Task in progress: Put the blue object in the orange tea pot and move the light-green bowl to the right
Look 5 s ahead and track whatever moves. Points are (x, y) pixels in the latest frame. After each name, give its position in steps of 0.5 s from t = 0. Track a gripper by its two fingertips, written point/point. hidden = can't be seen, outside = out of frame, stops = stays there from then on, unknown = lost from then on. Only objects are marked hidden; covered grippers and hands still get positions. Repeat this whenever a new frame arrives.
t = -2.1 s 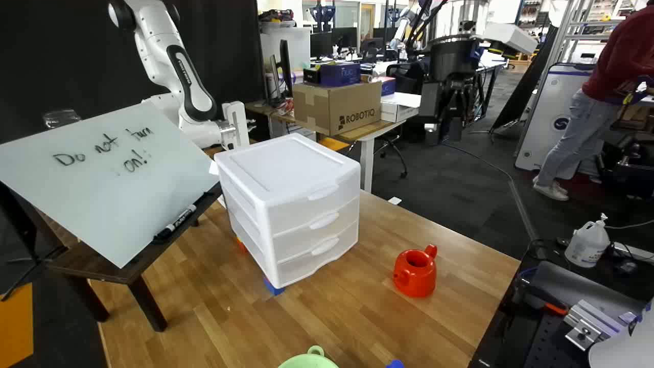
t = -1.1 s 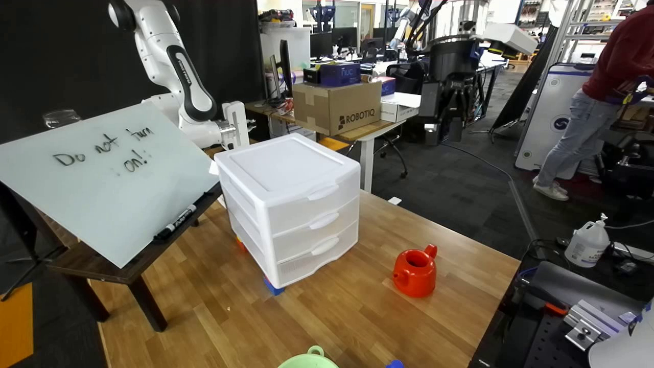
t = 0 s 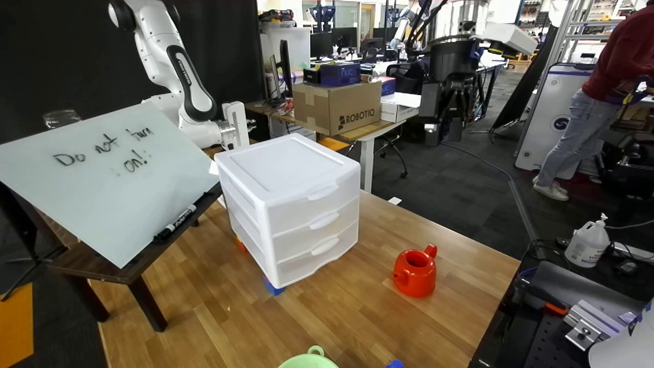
gripper: (453, 140)/(433, 145) (443, 134)/(423, 139) (419, 147)/(397, 152) (417, 171)/(396, 180) (423, 194)/(405, 209) (435, 220)/(420, 240) (435, 221)/(420, 240) (430, 230)/(419, 253) (421, 272)/(417, 304) (406, 297)/(408, 335) (409, 309)/(417, 349)

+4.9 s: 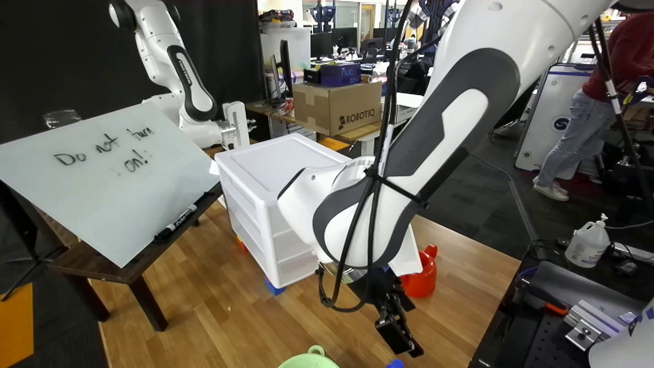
gripper: (409, 309)/(416, 349) (409, 309)/(416, 349) (396, 308)/(406, 347) (376, 348)/outside (373, 367)/outside (376, 356)/outside (389, 350)/outside (397, 355)/outside (403, 362)/outside (403, 359)/outside (405, 347)/(409, 361)

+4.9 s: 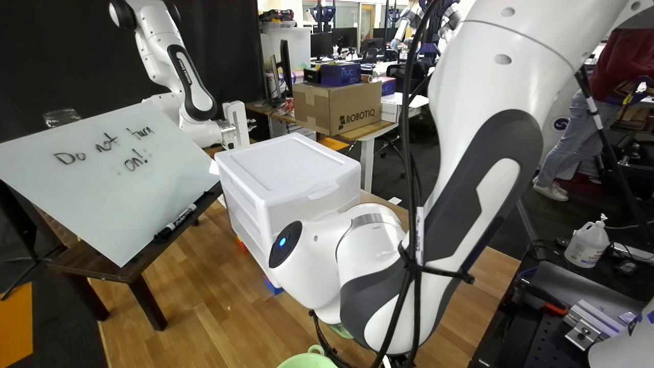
small blue block: hidden hidden (403, 317) (405, 311) (405, 311) (409, 291) (414, 269) (420, 247) (422, 245) (422, 243) (424, 232)
gripper: (405, 350)/(408, 363) (414, 332)/(417, 346) (416, 303)/(416, 315) (418, 296)/(418, 308) (418, 296)/(418, 308) (414, 279)/(412, 290) (417, 243)/(414, 251) (434, 239)/(429, 247) (438, 239)/(433, 246) (438, 240)/(433, 247) (437, 226)/(431, 231)

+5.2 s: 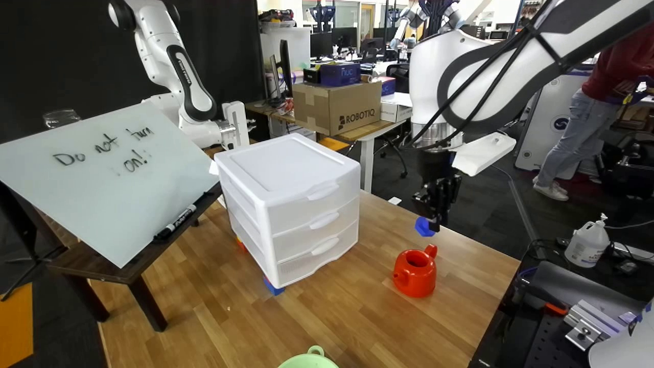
small blue block: (425, 226) (420, 223) (412, 223) (419, 235) (425, 240) (423, 242) (422, 245) (422, 248) (423, 251) (423, 258) (420, 258)
gripper: (440, 223)/(434, 228) (439, 224)/(433, 228) (421, 218)/(414, 222) (434, 232)/(427, 235) (439, 236)/(432, 239) (436, 239)/(429, 243) (435, 240)/(428, 244) (434, 240)/(427, 243) (433, 239)/(426, 243) (435, 252)/(428, 255) (431, 252)/(424, 256)

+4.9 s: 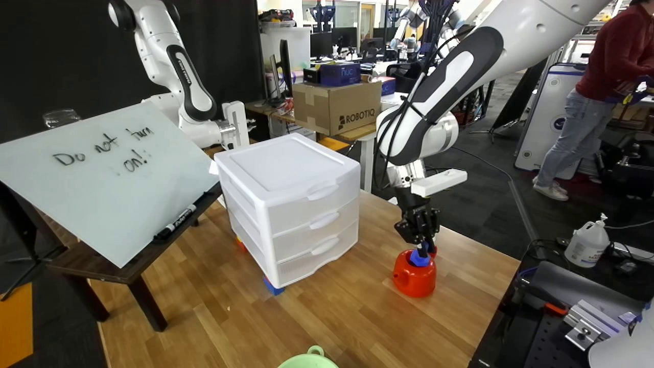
gripper: (431, 252)/(424, 256) (428, 254)/(421, 258) (426, 255)/(420, 259) (426, 255)/(420, 259) (431, 251)/(415, 260) (439, 250)/(416, 264) (455, 267)/(437, 291) (463, 280)/(453, 313) (461, 299)/(460, 339) stops

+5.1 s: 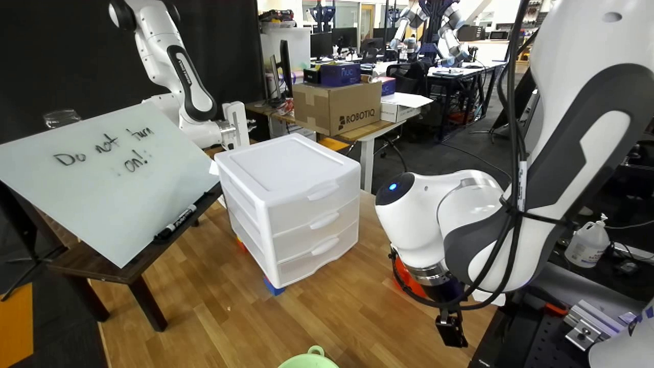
gripper: (460, 300)/(460, 341) (457, 300)/(457, 341) (426, 308)/(424, 350) (381, 345)/outside (365, 352)/outside (360, 351)/outside (353, 346)/outside (351, 341)/outside (341, 343)/outside (326, 343)/outside (329, 347)/outside

